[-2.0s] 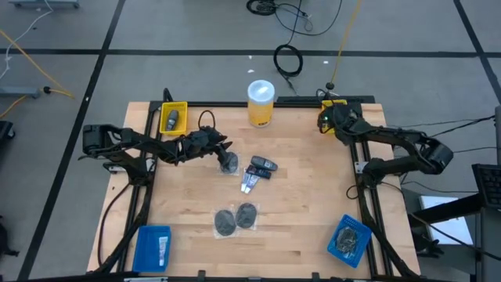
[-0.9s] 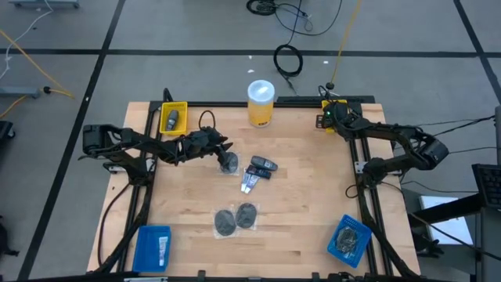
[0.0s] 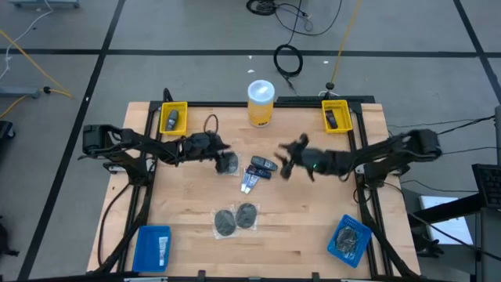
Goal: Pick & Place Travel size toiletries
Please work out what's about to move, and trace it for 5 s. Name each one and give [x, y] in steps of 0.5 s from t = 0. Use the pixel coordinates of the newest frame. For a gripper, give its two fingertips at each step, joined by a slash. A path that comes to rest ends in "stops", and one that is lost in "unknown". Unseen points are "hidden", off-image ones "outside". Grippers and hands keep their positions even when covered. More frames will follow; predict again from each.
grey round pad in clear wrapper: [229, 163] [229, 163] [231, 164] [232, 167] [234, 170] [236, 171] [242, 174] [243, 173] [252, 179] [321, 210] [353, 222]
robot's left gripper: [232, 148]/[235, 154] [221, 149]/[226, 156] [231, 156]/[235, 166] [234, 162]/[234, 164] [235, 159]/[235, 159] [239, 161]/[239, 161] [242, 165]/[242, 165] [243, 165]/[243, 165] [242, 163]/[241, 173] [242, 162]/[242, 173] [240, 148]/[242, 156]
robot's right gripper: [274, 152]/[278, 145] [265, 175]/[268, 168] [264, 176]/[267, 169] [264, 176]/[267, 169] [272, 170]/[276, 163] [277, 172]/[280, 165] [250, 177]/[254, 166] [249, 170]/[250, 167] [260, 181]/[260, 180] [326, 208]/[326, 207] [359, 219]/[359, 218]

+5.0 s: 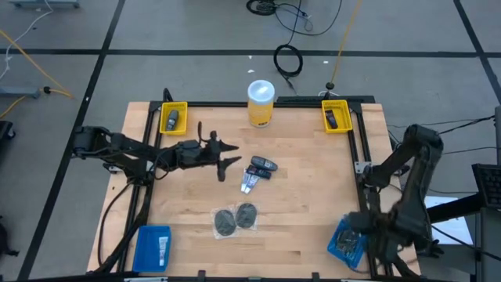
grey round pad in clear wrapper: [353, 222] [343, 230] [341, 231] [327, 230] [312, 228] [298, 226] [308, 232] [331, 234] [341, 238] [350, 242] [350, 242]
blue mesh basket: [349, 240] [345, 233] [344, 232] [330, 230] [316, 227] [299, 228] [310, 233] [332, 236] [342, 240] [353, 244] [352, 244]
robot's left gripper: [240, 148]/[242, 156] [239, 141]/[241, 148] [240, 143]/[242, 150] [240, 145]/[242, 152] [242, 151]/[244, 158] [244, 163]/[245, 171] stops
robot's right gripper: [359, 219]/[359, 218] [352, 221]/[353, 219] [344, 237]/[345, 228] [342, 245]/[342, 236] [296, 223]/[296, 223] [284, 222]/[283, 219] [331, 236]/[331, 236] [313, 221]/[313, 221] [311, 236]/[311, 236] [339, 253]/[339, 253] [290, 216]/[290, 216]

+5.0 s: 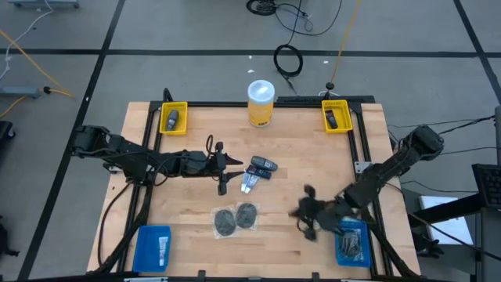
dark grey deodorant bottle: [264, 163] [264, 163] [264, 163] [263, 162] [256, 158] [251, 154] hidden hidden hidden hidden [179, 121]
robot's left gripper: [244, 163]/[245, 171] [230, 156]/[234, 163] [243, 162]/[246, 169] [262, 153]/[260, 168] [261, 159]/[260, 168] [236, 147]/[237, 156] [174, 131]/[183, 136] [167, 123]/[176, 125] [172, 122]/[182, 124] [171, 118]/[185, 122] [202, 127]/[212, 135]
robot's right gripper: [290, 216]/[290, 216] [273, 181]/[275, 177] [274, 178]/[279, 172] [276, 184]/[283, 174] [277, 187]/[284, 178] stops

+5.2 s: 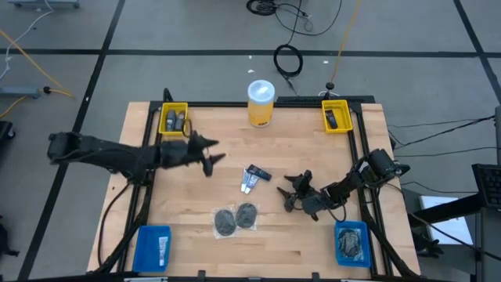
dark navy tube: [259, 172] [259, 172] [259, 172] [261, 174] [263, 176] [265, 179] [266, 183] [268, 181] [270, 183] [286, 164] hidden
robot's left gripper: [220, 142]/[226, 153] [233, 179]/[236, 193] [238, 179]/[241, 191] [260, 165]/[261, 177] [262, 173]/[260, 183] [263, 179]/[262, 183] [265, 181]/[264, 185] [266, 179]/[266, 184] [267, 179]/[266, 186] [256, 165]/[258, 183] [259, 170]/[262, 189]
robot's right gripper: [277, 189]/[284, 179] [277, 186]/[284, 176] [277, 186]/[284, 177] [277, 187]/[283, 177] [275, 190]/[281, 180] [271, 188]/[276, 176] [274, 189]/[277, 177] [271, 186]/[273, 179] [271, 186]/[272, 180] [286, 169]/[290, 164] [329, 127]/[334, 125]

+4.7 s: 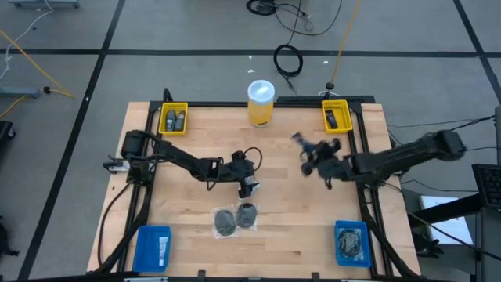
dark navy tube: [303, 143] hidden hidden hidden hidden [338, 119] stops
robot's left gripper: [255, 164]/[259, 183] [259, 170]/[262, 188] [258, 170]/[261, 188] [258, 172]/[261, 190] [254, 157]/[259, 176] [234, 164]/[244, 180] [228, 172]/[241, 184] [234, 173]/[248, 184] [237, 176]/[246, 183] [240, 180]/[243, 183] [228, 188]/[230, 190]
robot's right gripper: [303, 148]/[307, 145] [336, 123]/[342, 123] [335, 118]/[340, 117] [334, 118]/[343, 117] [302, 129]/[308, 125] [286, 162]/[289, 158] [272, 179]/[275, 174] [273, 178]/[275, 174] [271, 176]/[274, 173] [271, 167]/[274, 164] [271, 166]/[274, 163]

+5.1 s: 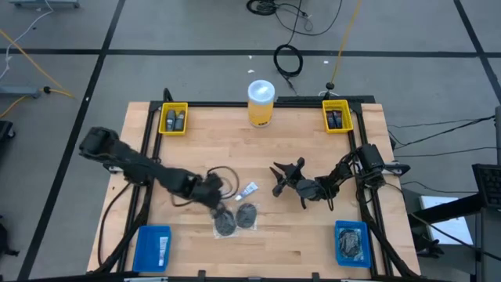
robot's left gripper: [219, 197]/[221, 199] [160, 253]/[163, 254] [144, 248]/[146, 249] [153, 238]/[156, 239] [144, 241]/[158, 246] [199, 189]/[207, 203] [221, 172]/[229, 184] [234, 185]/[237, 199] [233, 187]/[235, 202] [235, 207]/[233, 222] [245, 212]/[243, 226]
robot's right gripper: [271, 166]/[274, 163] [268, 167]/[271, 164] [267, 168]/[270, 165] [267, 168]/[270, 165] [267, 168]/[270, 165] [266, 168]/[269, 165] [260, 185]/[261, 180] [244, 204]/[244, 197] [250, 220]/[248, 205] [263, 215]/[265, 201] [258, 214]/[261, 204]

